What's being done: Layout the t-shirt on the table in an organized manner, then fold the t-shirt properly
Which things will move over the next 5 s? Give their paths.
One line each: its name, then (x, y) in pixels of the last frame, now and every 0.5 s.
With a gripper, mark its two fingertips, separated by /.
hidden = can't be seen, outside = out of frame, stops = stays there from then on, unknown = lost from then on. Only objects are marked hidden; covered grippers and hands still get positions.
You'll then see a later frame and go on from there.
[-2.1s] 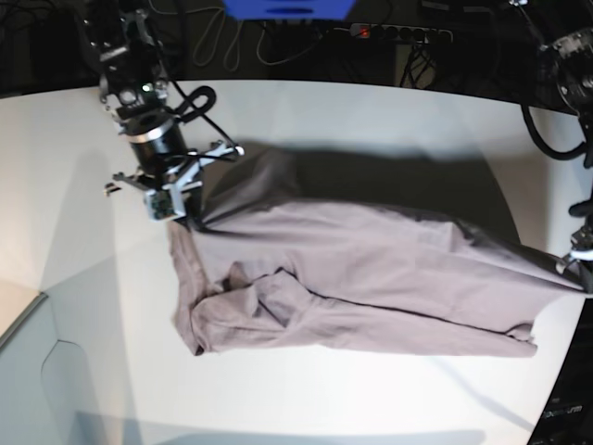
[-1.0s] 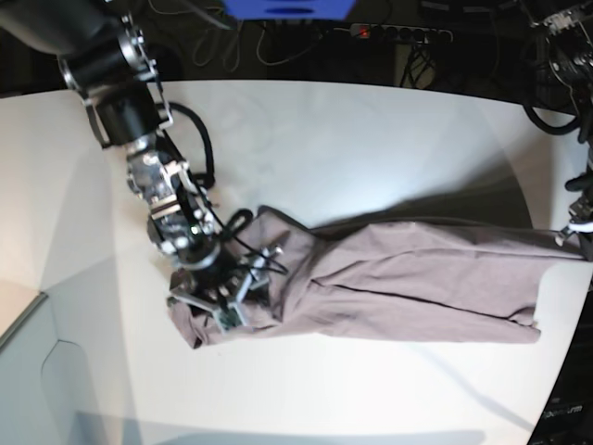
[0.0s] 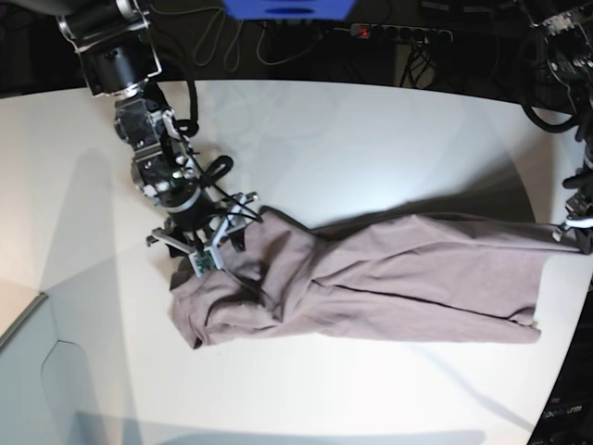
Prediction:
mauve t-shirt: (363, 280) (363, 279) (361, 275) (351, 255) (341, 236) (335, 268) (322, 358) (281, 427) (286, 387) (301, 328) (317, 270)
robot's left gripper: (589, 246)/(587, 247) (588, 243)/(586, 245) (586, 236)/(585, 238) (585, 160)/(584, 161) (569, 142)/(568, 144) outside (515, 417)/(514, 418) outside outside (539, 280)/(538, 282) (533, 181)/(533, 183)
robot's right gripper: (240, 249)/(213, 259) (228, 263)/(218, 267) (194, 260)/(193, 260) (125, 194)/(123, 194) (122, 134)/(120, 134) (128, 241)/(127, 241) (134, 443)/(132, 443) outside outside (81, 297)/(79, 297) (102, 171)/(100, 171)

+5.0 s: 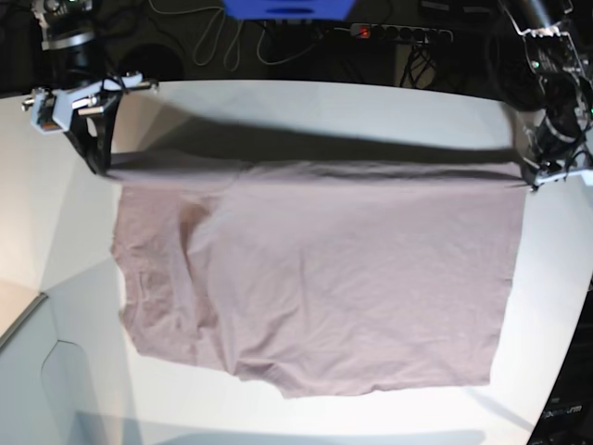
mauve t-shirt: (317, 270) (332, 234) (328, 225) (328, 224) (329, 223) (332, 220) (343, 205) (345, 202) (345, 202) (345, 202) (354, 201)
robot's left gripper: (533, 181)/(533, 183) (563, 169)/(563, 171) (554, 138)/(548, 155) (584, 194)/(579, 228) (525, 248)/(522, 254) (529, 214)/(528, 214) (544, 178)/(544, 178) stops
robot's right gripper: (102, 171)/(100, 171) (137, 103)/(136, 103) (147, 82)/(129, 83) (133, 178)/(108, 180) (125, 256)/(124, 256) (141, 213)/(140, 213) (135, 164)/(134, 164) (129, 249)/(114, 250) (157, 274)/(138, 276) (157, 268)/(146, 269) (167, 286)/(165, 287)

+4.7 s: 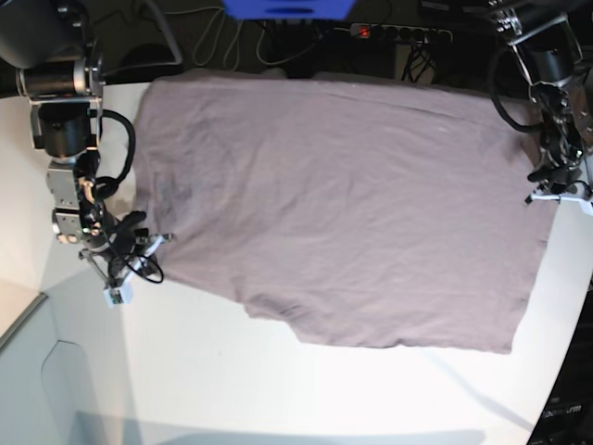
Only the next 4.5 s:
mauve t-shirt: (345, 202) (359, 200) (372, 200) (385, 200) (383, 200) (382, 200) (382, 200) (332, 215) stops
robot's right gripper: (153, 269)/(151, 270) (209, 262)/(207, 264) (296, 130)/(292, 134) (291, 189)/(262, 218) (283, 259)/(255, 278) (273, 259)/(246, 275) (262, 271)/(261, 272) (237, 393)/(235, 394) (221, 375)/(196, 391) (206, 326)/(193, 331)

